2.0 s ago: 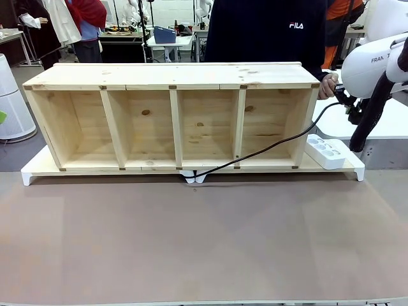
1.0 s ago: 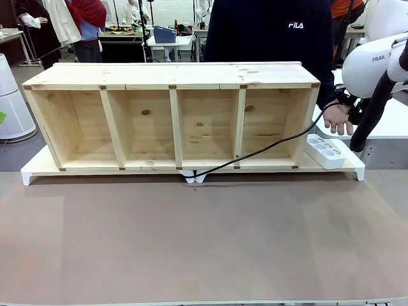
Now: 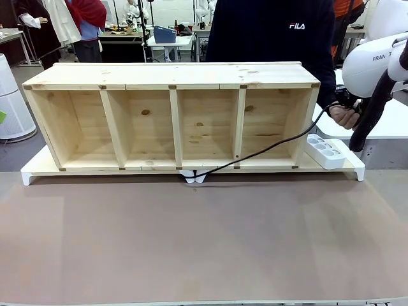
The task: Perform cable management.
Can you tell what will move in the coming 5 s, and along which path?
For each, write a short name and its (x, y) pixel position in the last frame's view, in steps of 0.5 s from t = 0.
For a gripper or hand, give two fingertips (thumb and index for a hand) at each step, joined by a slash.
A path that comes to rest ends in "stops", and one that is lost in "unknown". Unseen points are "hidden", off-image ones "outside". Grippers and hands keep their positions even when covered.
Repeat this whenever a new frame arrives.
black power cable with plug: (280, 143) (289, 154) (291, 159) (292, 160) (293, 161) (294, 162) (296, 166) (298, 170) (305, 210) (302, 214) (300, 214)
human hand: (339, 118)/(341, 126) (353, 128)/(349, 137) (357, 123)/(353, 132) (358, 115)/(355, 122) (359, 114)/(356, 123) (360, 113)/(357, 123) (364, 112)/(363, 121) (368, 111)/(370, 119) (341, 109)/(347, 113) (316, 138)/(322, 142) (314, 139)/(319, 143)
robot's right gripper: (356, 115)/(347, 114) (365, 118)/(343, 114) (371, 115)/(339, 110) stops

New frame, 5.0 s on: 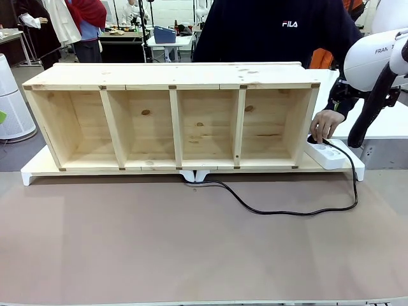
white power strip: (324, 152) (326, 152) (328, 152) (328, 152) (328, 152) (329, 152) (331, 152) stops
human hand: (314, 139)/(319, 143) (315, 138)/(320, 142) (315, 136)/(320, 140) (315, 136)/(321, 141) (315, 136)/(321, 141) (317, 136)/(322, 141) (318, 136)/(324, 141) (319, 137)/(324, 141) (319, 137)/(324, 141) (321, 135)/(326, 140) (325, 136)/(329, 139)

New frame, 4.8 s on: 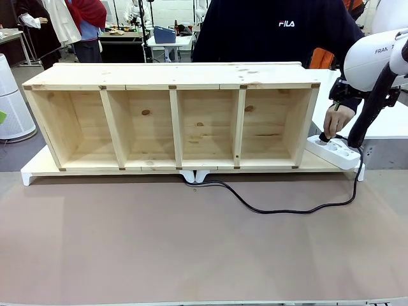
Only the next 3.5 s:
human hand: (325, 134)/(329, 138) (324, 140)/(329, 139) (321, 137)/(327, 141) (319, 136)/(324, 141) (320, 137)/(326, 141) (321, 138)/(327, 141) (318, 134)/(324, 138) (310, 113)/(312, 117)

